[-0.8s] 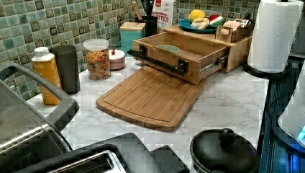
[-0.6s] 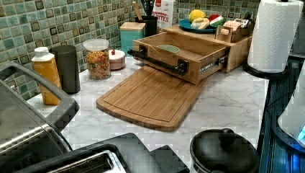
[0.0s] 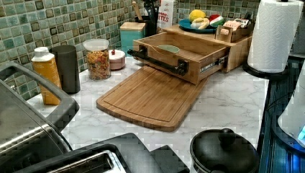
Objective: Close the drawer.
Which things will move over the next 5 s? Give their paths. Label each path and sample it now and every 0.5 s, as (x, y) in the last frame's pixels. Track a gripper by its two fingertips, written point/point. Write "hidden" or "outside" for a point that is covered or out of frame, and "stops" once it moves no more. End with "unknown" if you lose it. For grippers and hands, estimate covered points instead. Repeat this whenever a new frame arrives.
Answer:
wooden drawer with black handle: (179, 56) (179, 56) (179, 56) (179, 56) (179, 56) (179, 56) (179, 56) (182, 55) (188, 52) (195, 49) (203, 46)
black robot gripper: (152, 20)/(154, 20) (141, 25)/(144, 25) (132, 33)/(135, 33) (132, 48)/(134, 47) (135, 59)/(138, 58) (137, 62)/(140, 61) (140, 64)/(142, 64) (145, 63)/(148, 63) (153, 59)/(156, 59) (163, 55)/(165, 54) (174, 51)/(176, 50)

